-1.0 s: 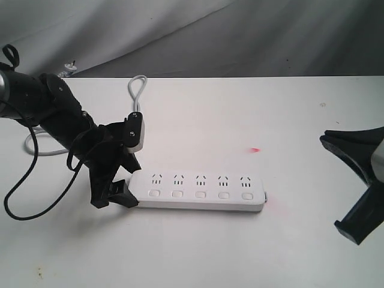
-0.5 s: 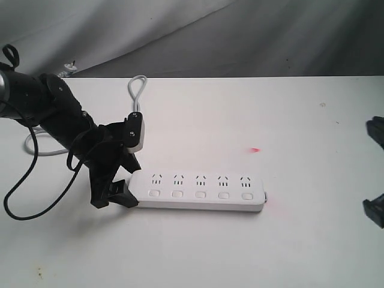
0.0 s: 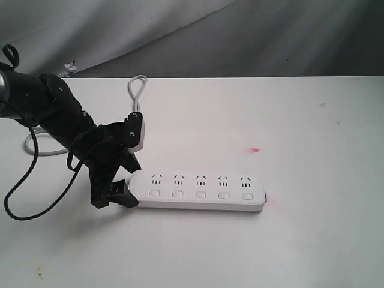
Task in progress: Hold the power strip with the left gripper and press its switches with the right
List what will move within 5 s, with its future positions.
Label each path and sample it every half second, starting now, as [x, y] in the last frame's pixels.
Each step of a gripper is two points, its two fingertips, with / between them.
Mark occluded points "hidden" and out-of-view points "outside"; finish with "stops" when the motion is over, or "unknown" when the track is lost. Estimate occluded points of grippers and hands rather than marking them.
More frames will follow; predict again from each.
robot's left gripper: [138, 172]/[136, 205] [138, 172]/[136, 205] [138, 172]/[136, 205] [138, 172]/[136, 205] [138, 172]/[136, 205] [138, 172]/[136, 205] [138, 164]/[136, 207] [121, 90]/[130, 144] [71, 11]/[72, 14] [42, 18]/[42, 18] outside

